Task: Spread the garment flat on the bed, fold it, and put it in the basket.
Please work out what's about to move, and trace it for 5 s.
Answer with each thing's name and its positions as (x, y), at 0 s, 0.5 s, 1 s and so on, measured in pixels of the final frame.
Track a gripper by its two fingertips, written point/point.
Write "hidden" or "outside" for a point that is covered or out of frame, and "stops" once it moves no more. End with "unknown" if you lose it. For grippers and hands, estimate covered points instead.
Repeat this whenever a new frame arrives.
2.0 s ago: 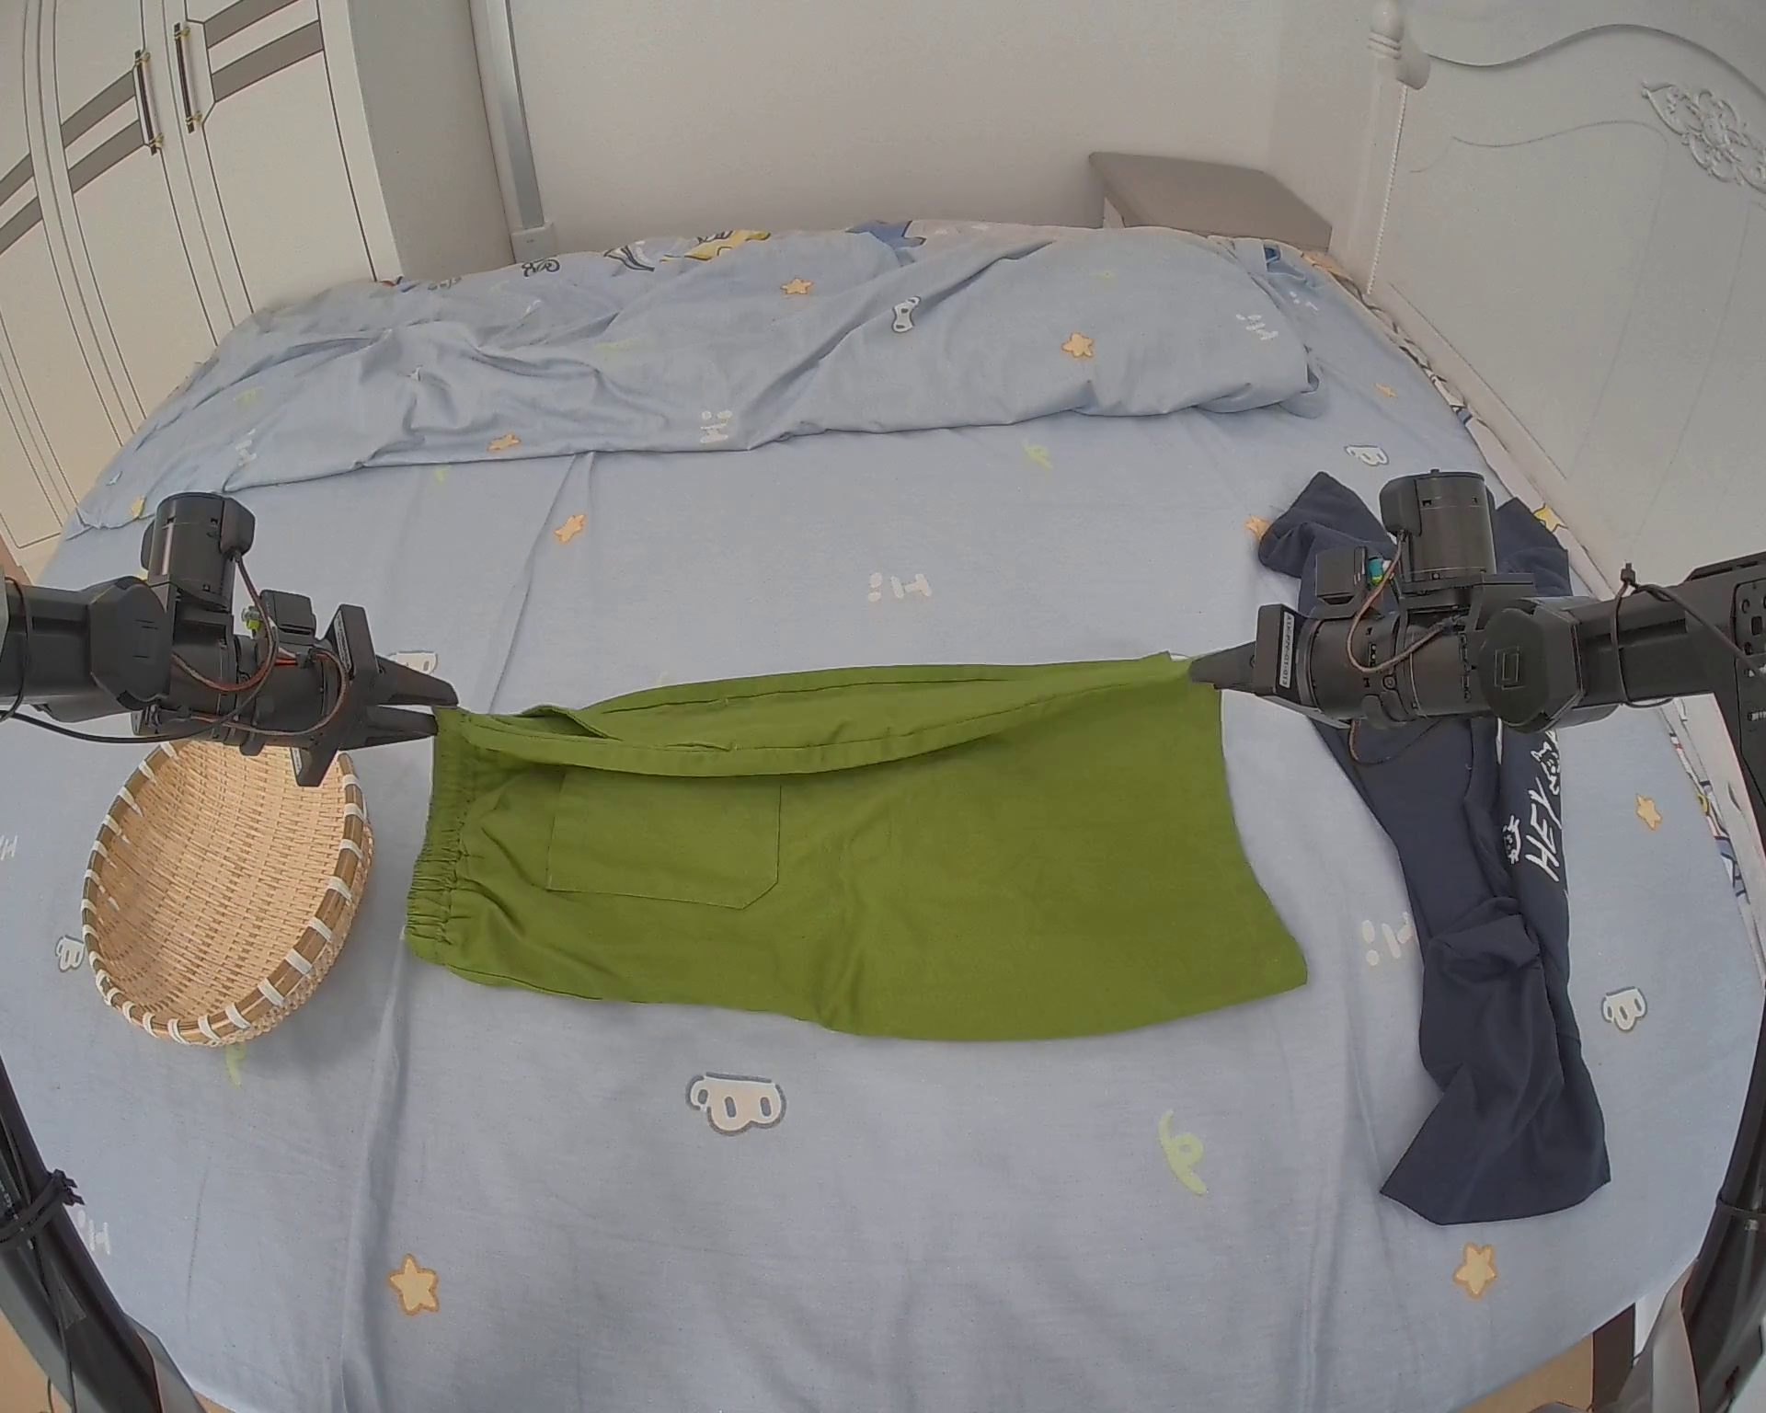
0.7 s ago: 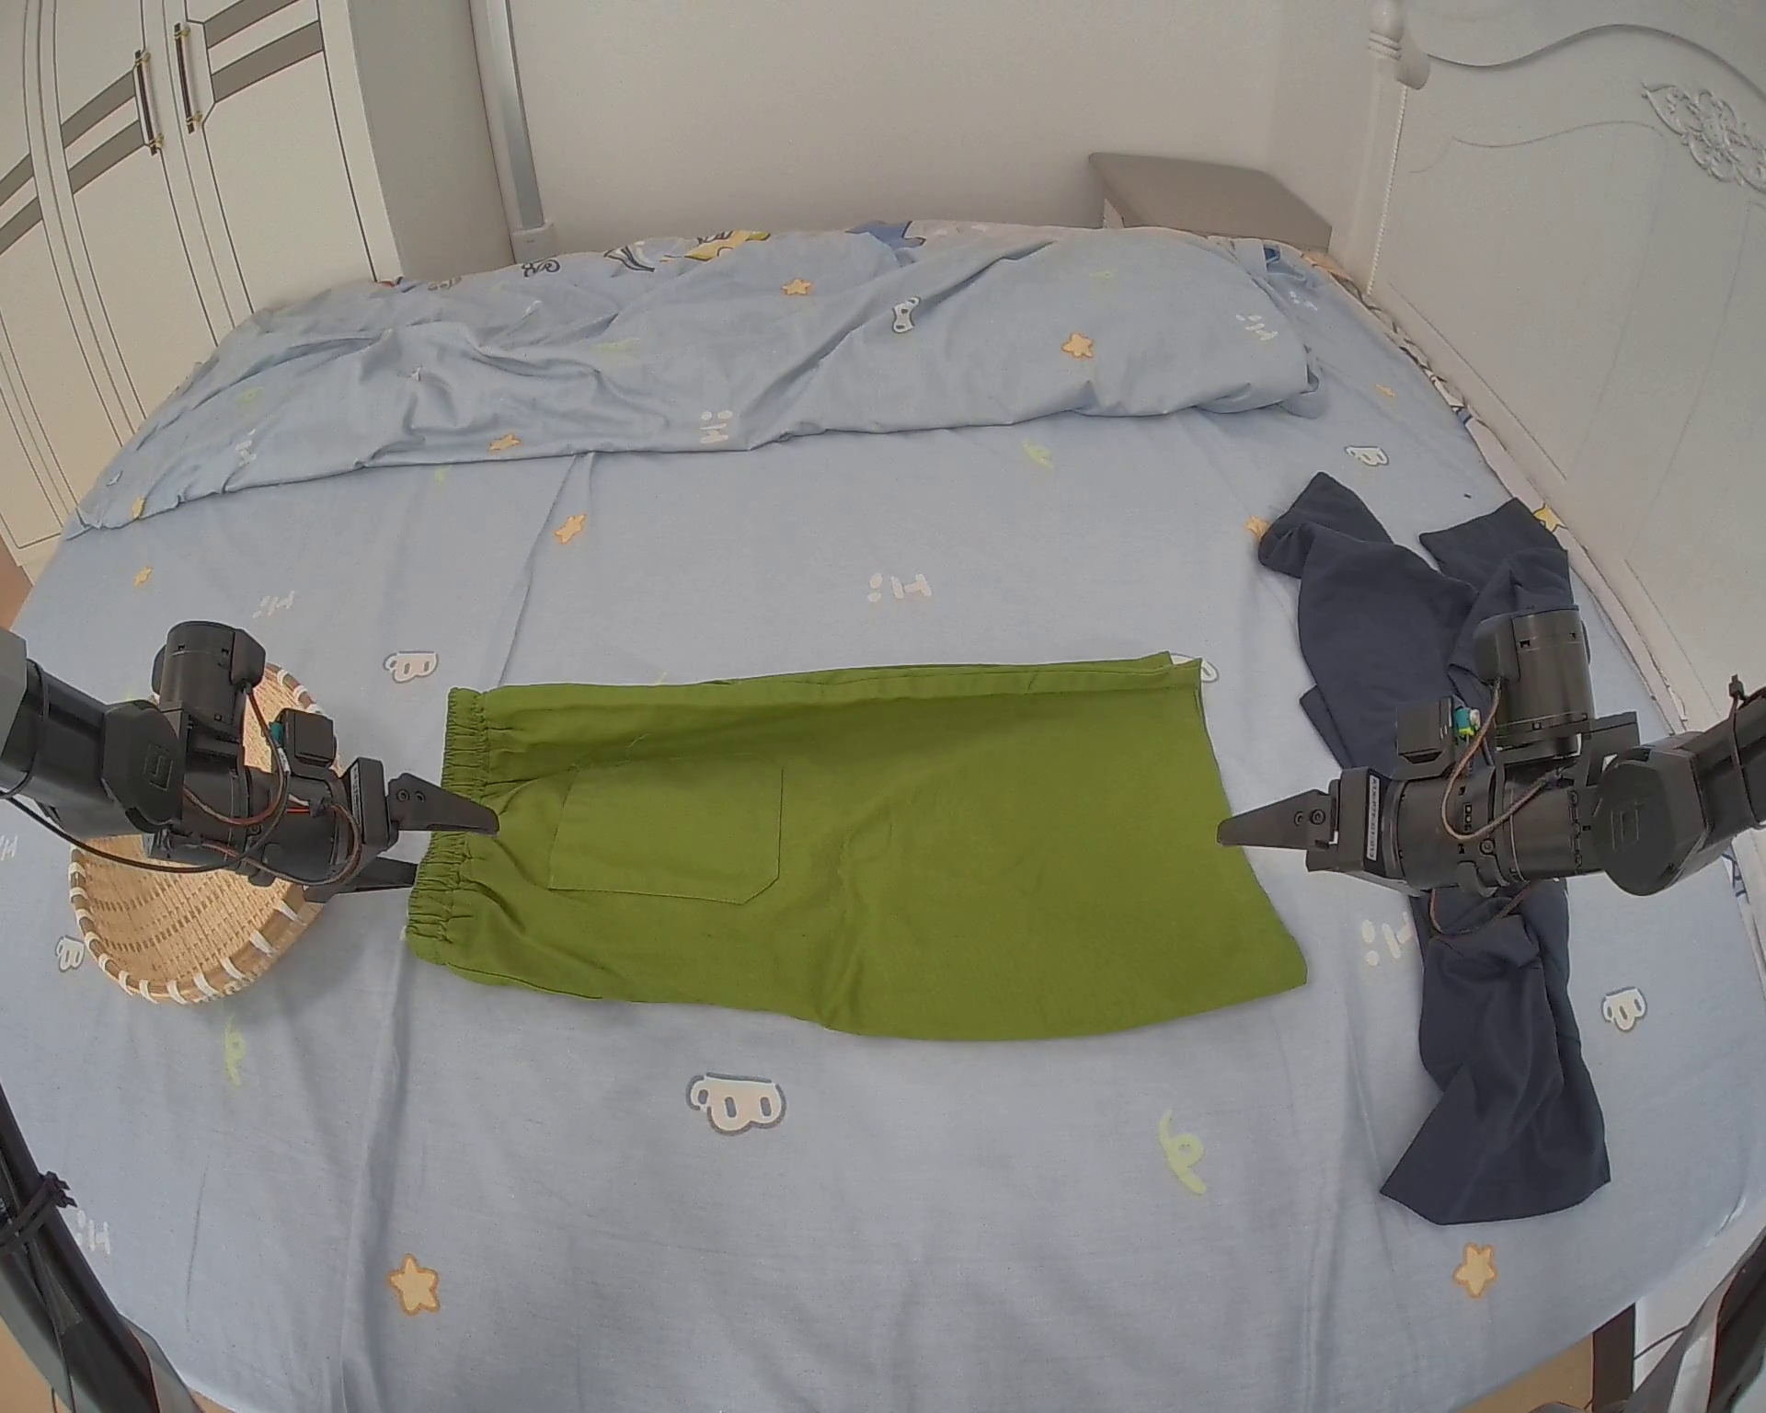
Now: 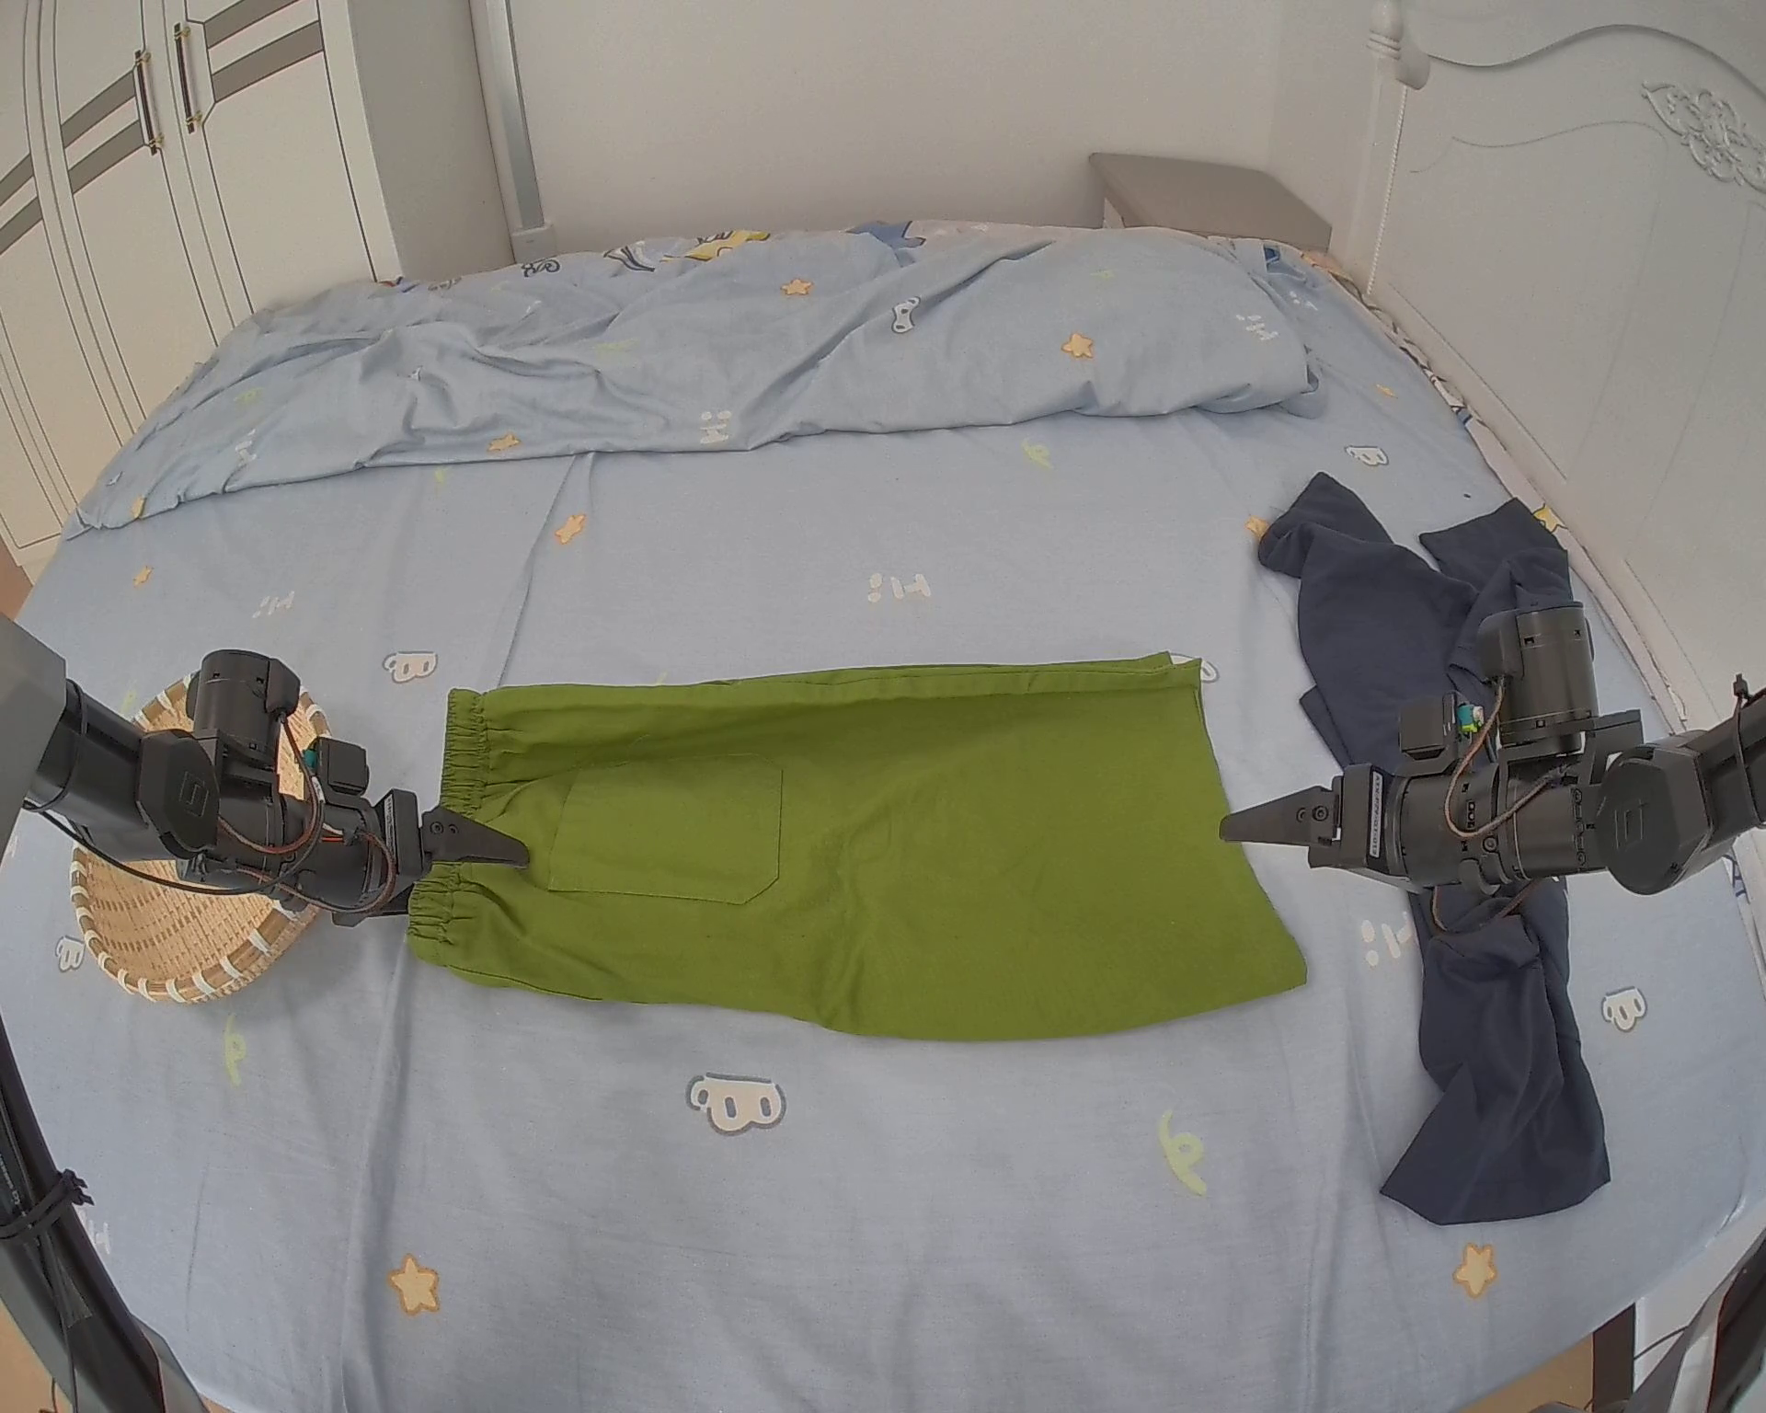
green shorts: (850, 850) (851, 850) (853, 850) (846, 844) (839, 842) (836, 842) (839, 842) (843, 907) (846, 972) (836, 1065) (824, 1082)
robot's left gripper: (442, 892)/(513, 848) (450, 895)/(519, 843) (479, 879)/(499, 850) (465, 859)/(472, 849) (457, 847)/(464, 837) (457, 843)/(463, 833) (457, 843)/(463, 833) (455, 857)/(462, 846) (431, 954)/(439, 944) (403, 1099)/(409, 1091) (397, 1094)/(403, 1086)
robot's right gripper: (1216, 833)/(1301, 856) (1215, 832)/(1300, 855) (1219, 812)/(1303, 836) (1217, 798)/(1299, 826) (1172, 853)/(1243, 880) (1120, 903)/(1189, 926) (1203, 886)/(1208, 890) (1215, 886)/(1219, 890) (1256, 971)/(1260, 975) (1240, 1150)/(1244, 1152) (1226, 1112)/(1281, 1130)

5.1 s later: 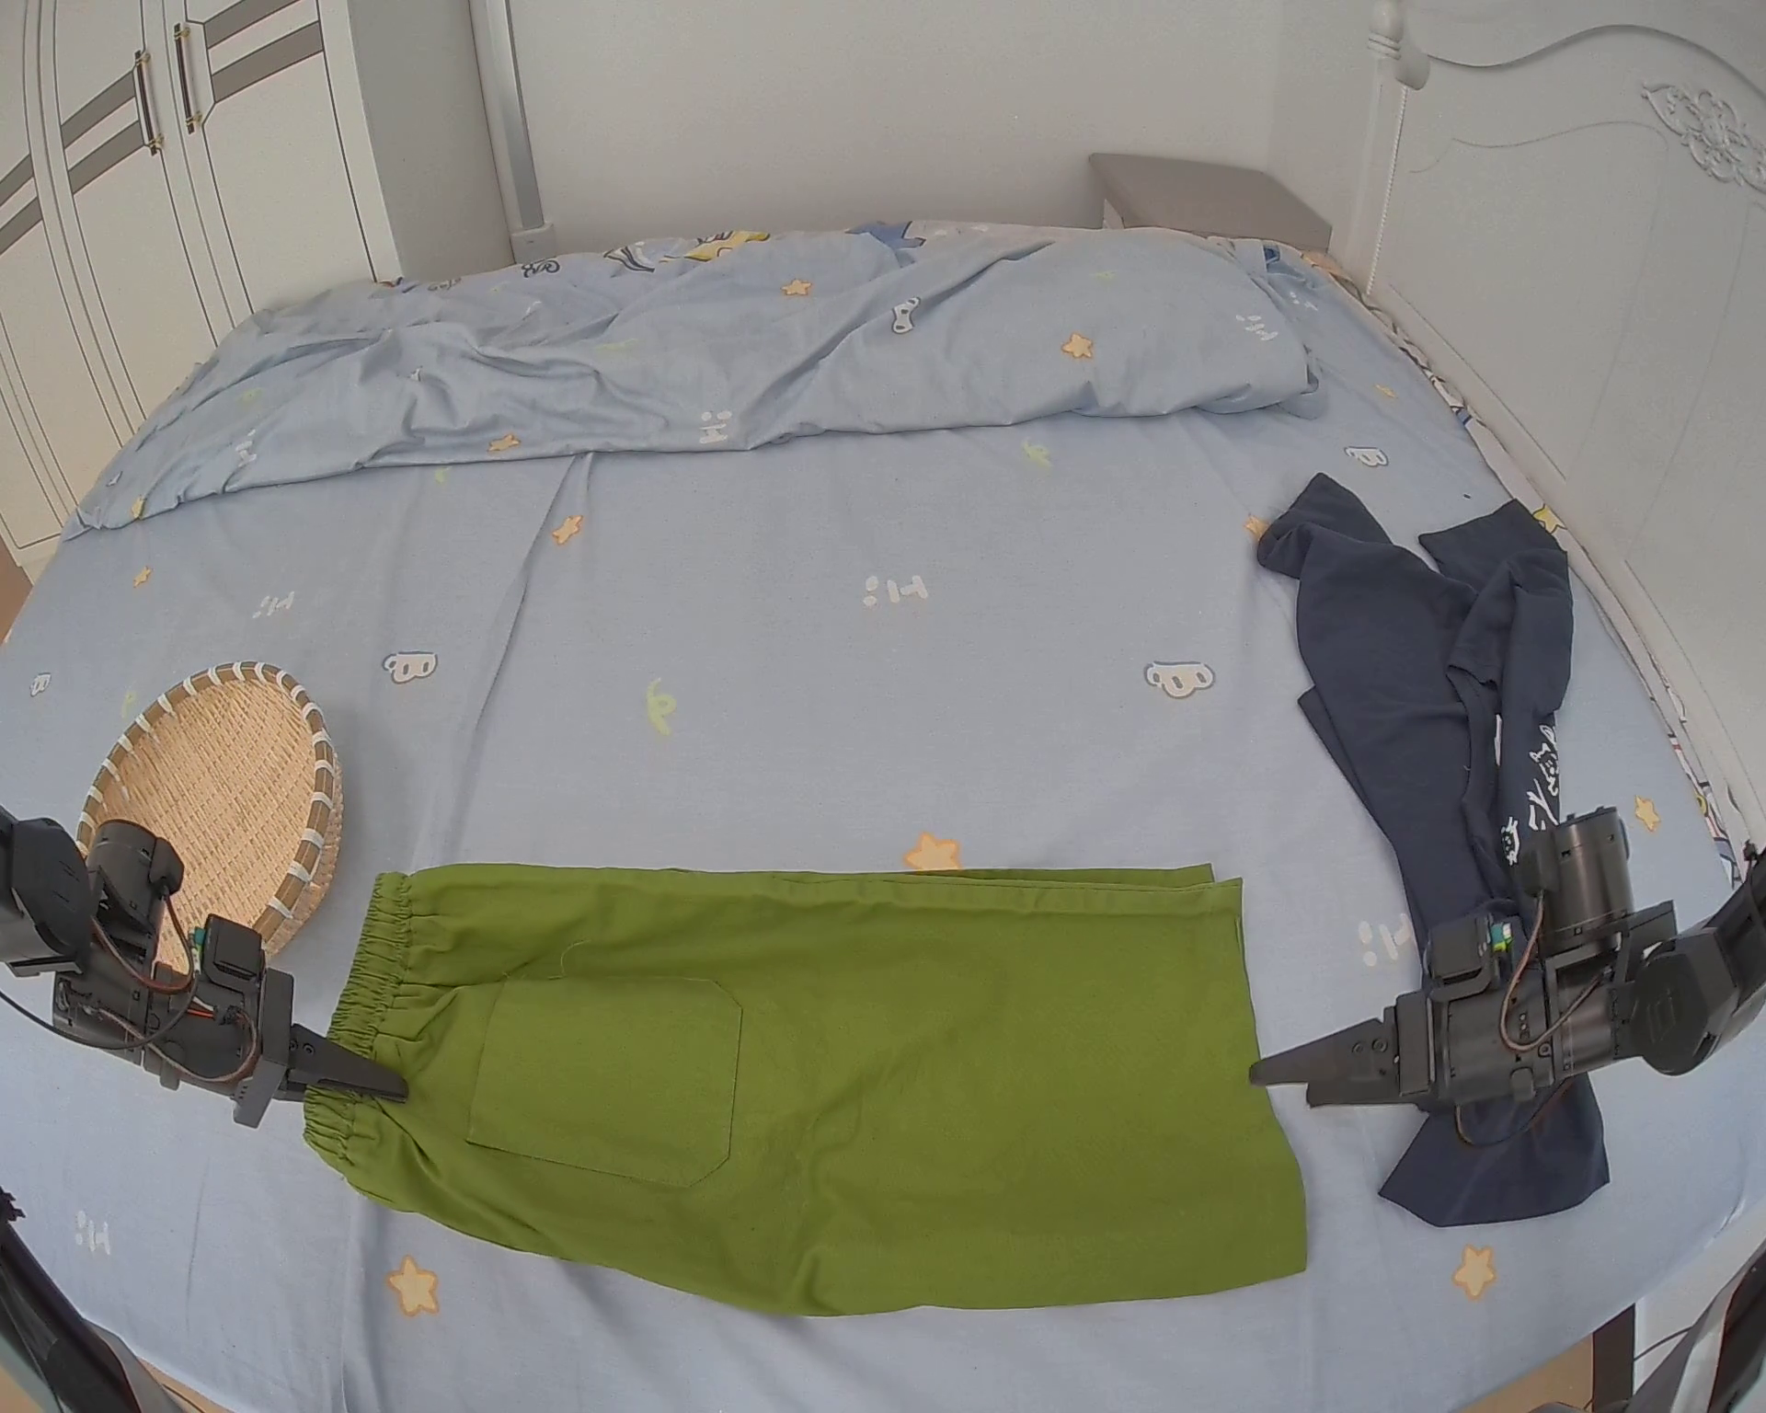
green shorts: (822, 1082) (743, 1084) (722, 1076) (785, 1065) (864, 1073) (909, 1102) (920, 1111) (931, 1117) stops
robot's left gripper: (389, 1087)/(395, 1079) (268, 987)/(279, 980) (294, 970)/(308, 965) (504, 953)/(527, 959) (809, 1042)/(841, 1059) (972, 1123)/(1002, 1139) (1014, 1146)/(1044, 1162) (985, 1062)/(1175, 1135) (859, 884)/(1020, 862) (629, 952)/(707, 906) (659, 1077)/(729, 1060)
robot's right gripper: (1244, 1081)/(1298, 1099) (1327, 917)/(1376, 944) (1341, 899)/(1388, 925) (1343, 903)/(1391, 928) (1334, 911)/(1390, 929) (1335, 909)/(1391, 927) (1337, 906)/(1393, 924) (1336, 908)/(1392, 926) (1302, 944)/(1359, 947) (974, 1077)/(1067, 1016) (889, 1139)/(1005, 1082)

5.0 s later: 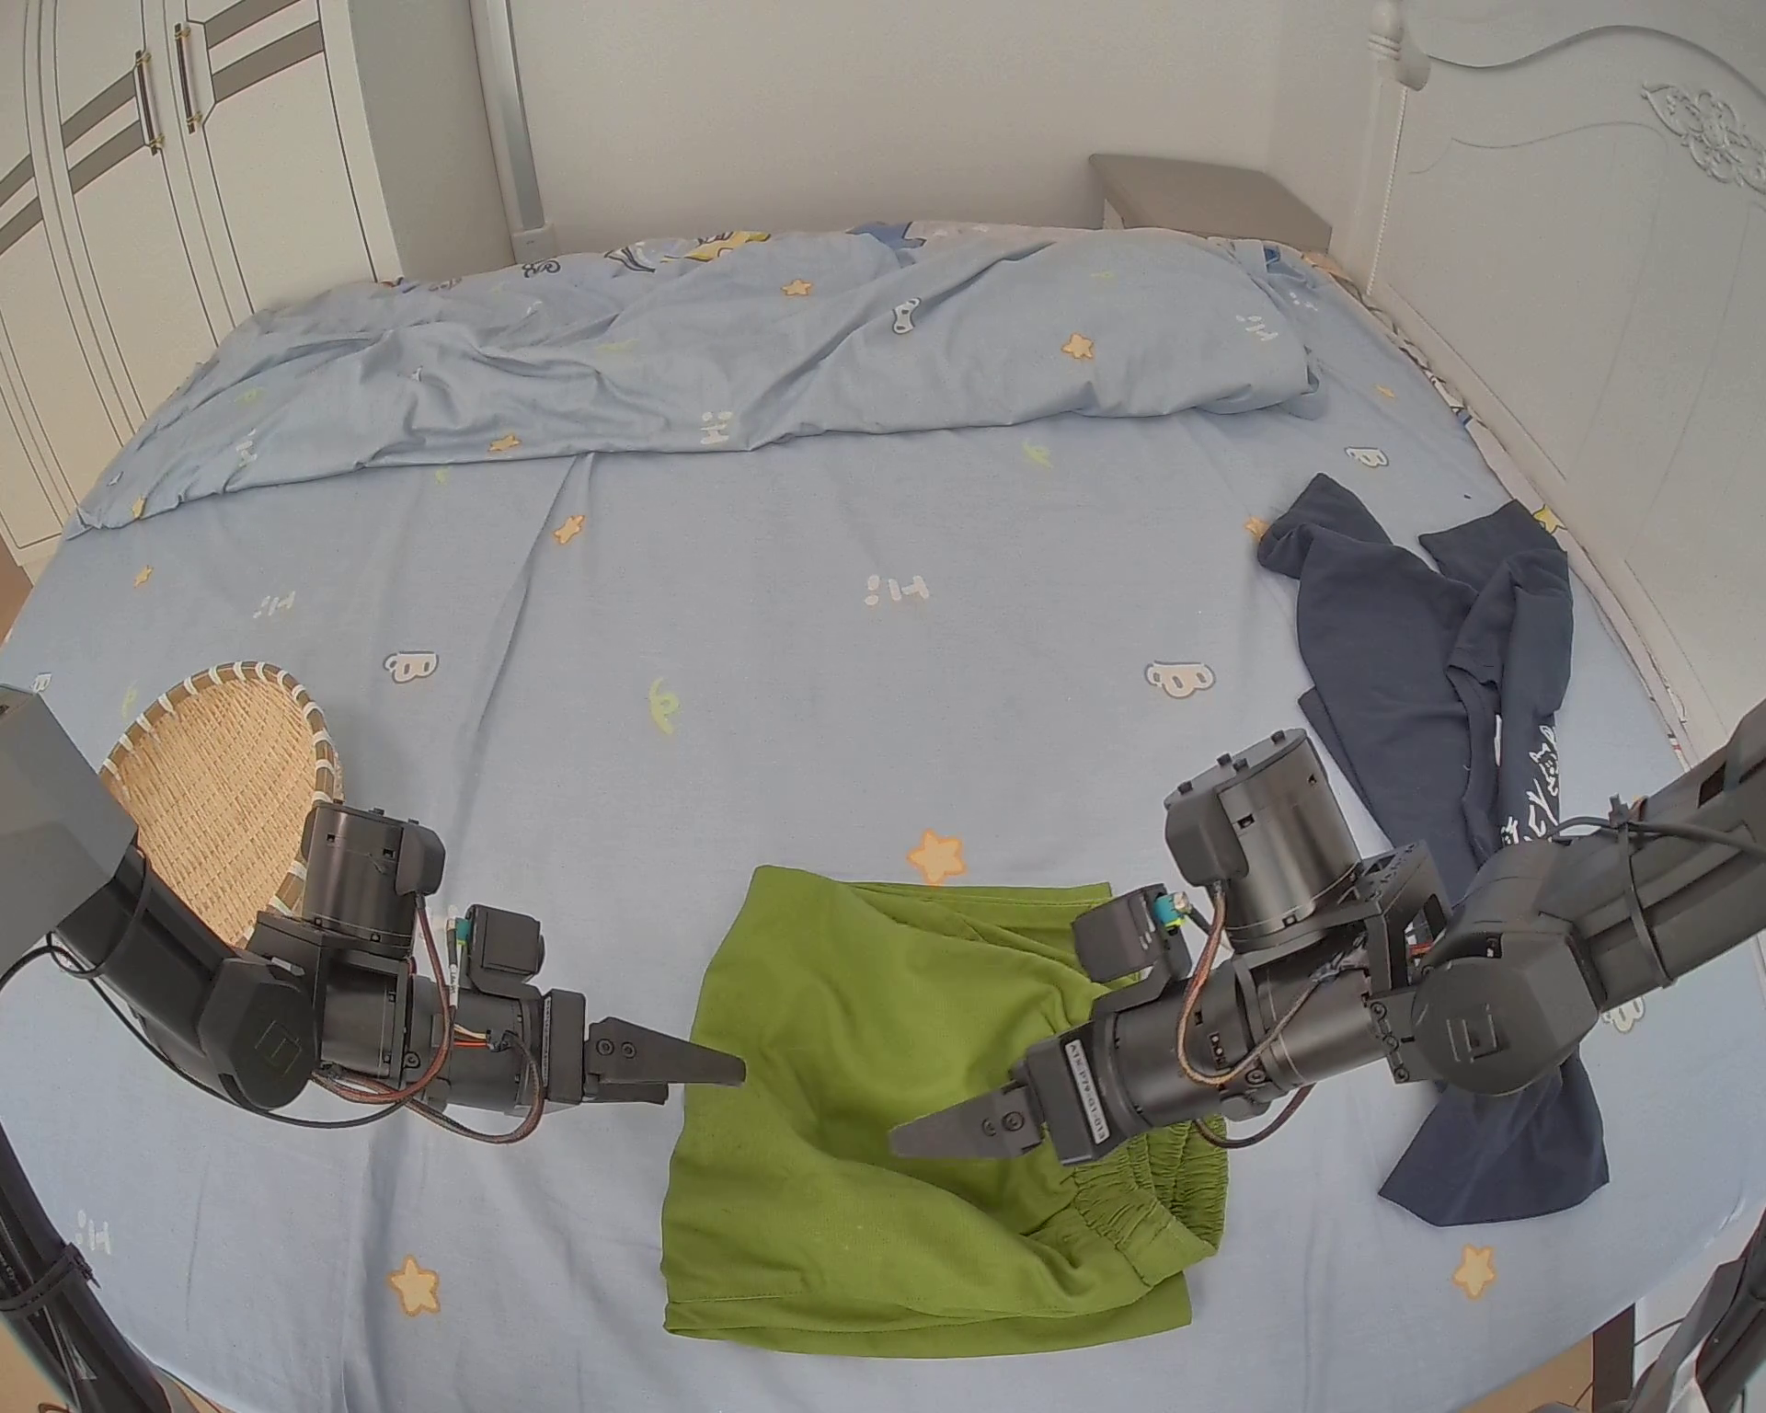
green shorts: (935, 1118) (952, 1112) (941, 1104) (929, 1096) (825, 1040) (699, 951) (657, 929) (645, 945) (612, 924) (500, 757) (475, 827)
woven wicker basket: (207, 831) (207, 831) (207, 831) (207, 831) (207, 831) (225, 837) (287, 849) (370, 862) (436, 872) stops
robot's left gripper: (659, 1077)/(729, 1060) (738, 1091)/(811, 1083) (785, 1125)/(861, 1120) (841, 1132)/(851, 1131) (741, 1032)/(751, 1025) (580, 867)/(589, 858) (595, 879)/(604, 871) (604, 903)/(614, 897) (565, 916)/(573, 917) (422, 659)/(430, 663) (363, 807)/(369, 802)
robot's right gripper: (889, 1139)/(1005, 1082) (1069, 1077)/(1166, 1053) (1127, 1081)/(1217, 1055) (1333, 879)/(1381, 906) (1377, 820)/(1420, 861) stops

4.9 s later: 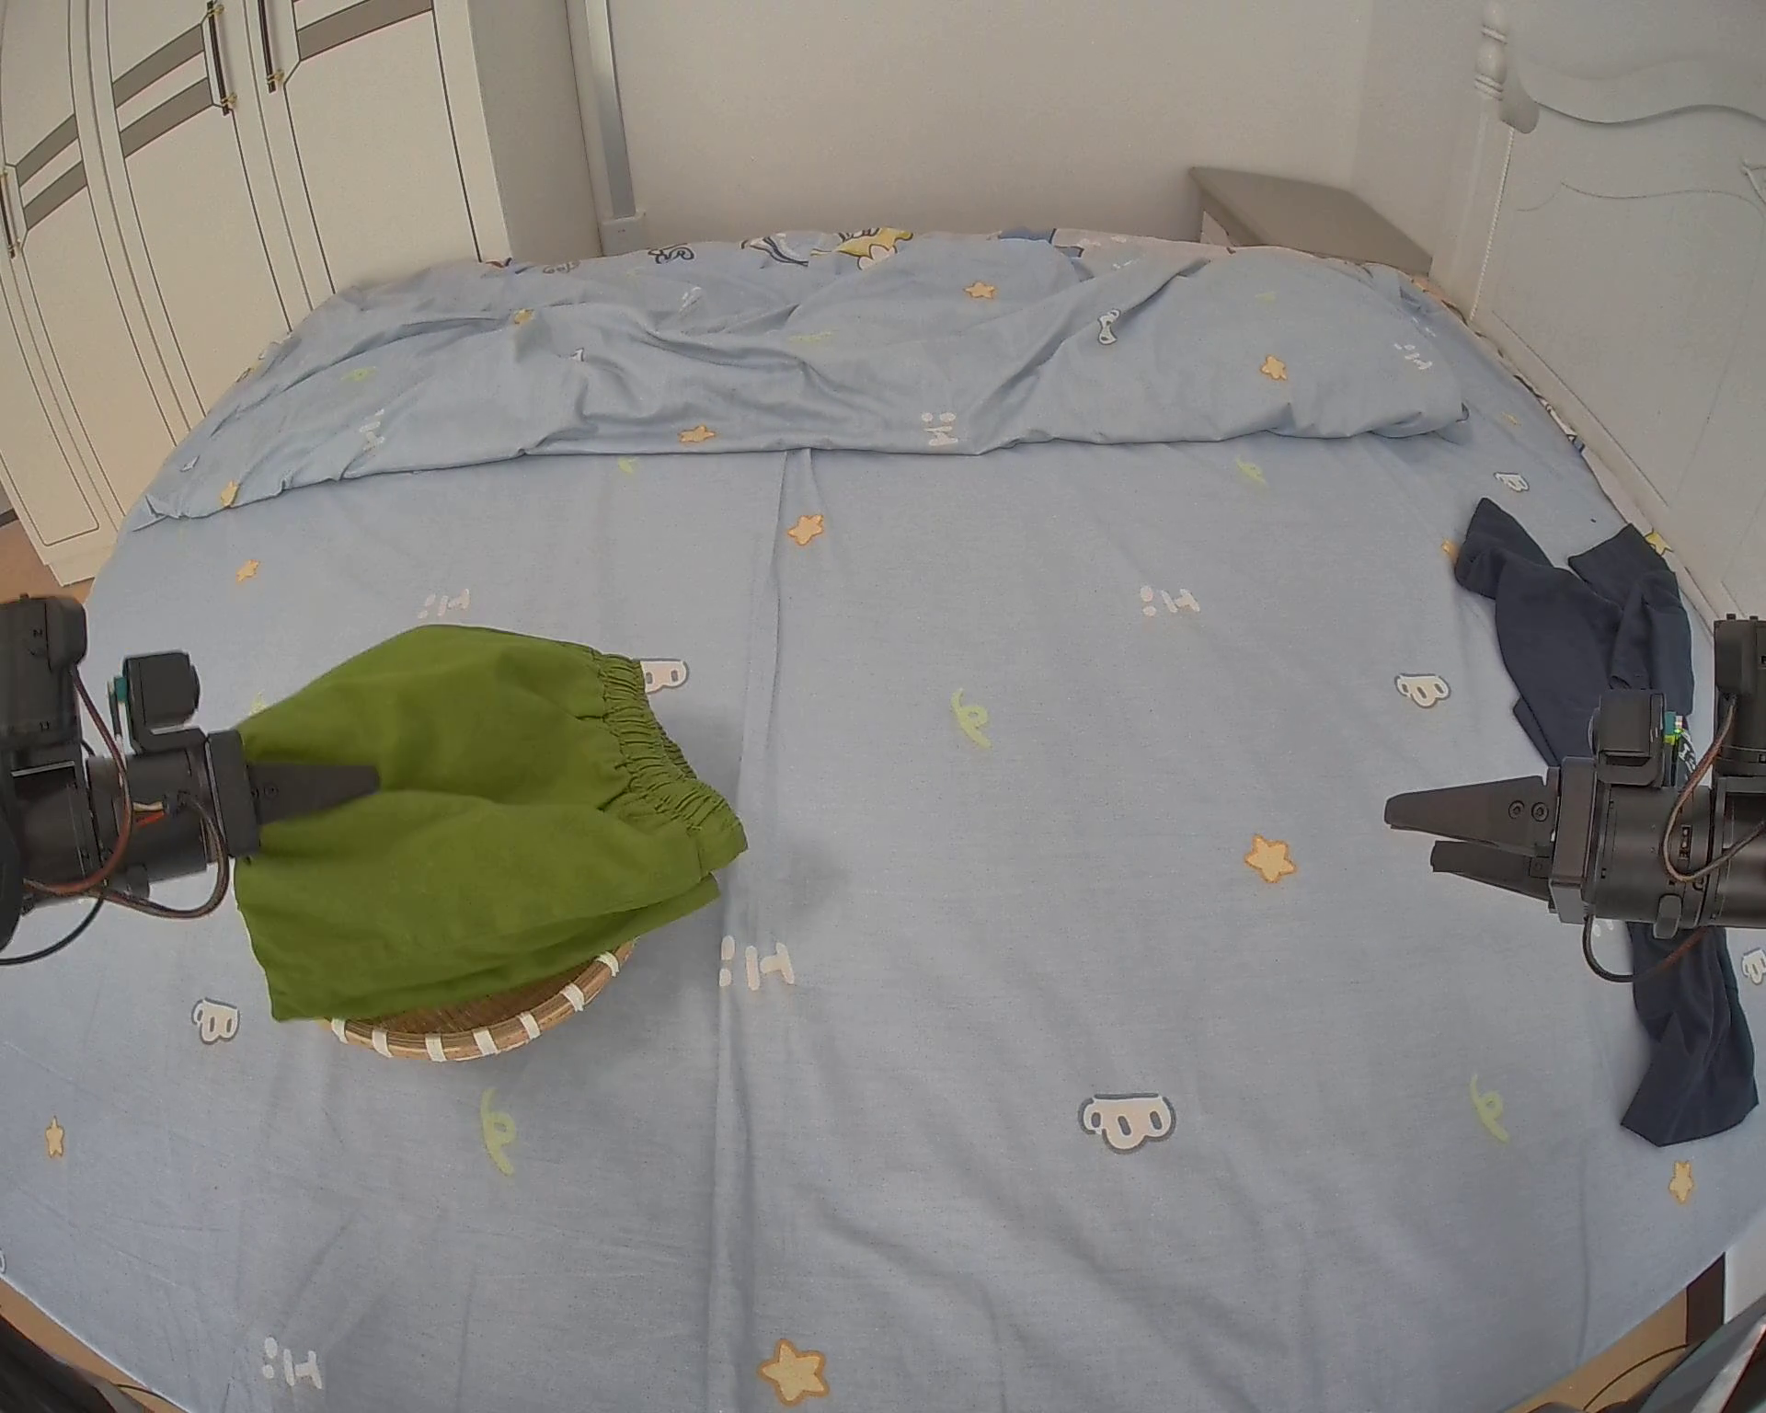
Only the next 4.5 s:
green shorts: (475, 820) (477, 858) stops
robot's left gripper: (358, 767)/(365, 764) (376, 846)/(384, 836) (406, 891)/(415, 881) (369, 914)/(451, 841) (204, 856)/(314, 790) (127, 921)/(227, 866) (88, 1218)/(163, 1233) (5, 1160)/(92, 1177) (41, 1168)/(156, 1215) (50, 1174)/(160, 1217)
robot's right gripper: (1381, 816)/(1425, 857) (1383, 816)/(1426, 856) (1382, 821)/(1425, 860) (1382, 821)/(1425, 860) (1384, 822)/(1427, 858) (1465, 1013)/(1501, 971) (1565, 1293)/(1593, 1184) (1596, 1324)/(1646, 1211) (1728, 1117)/outside (1656, 1190)/(1752, 1124)

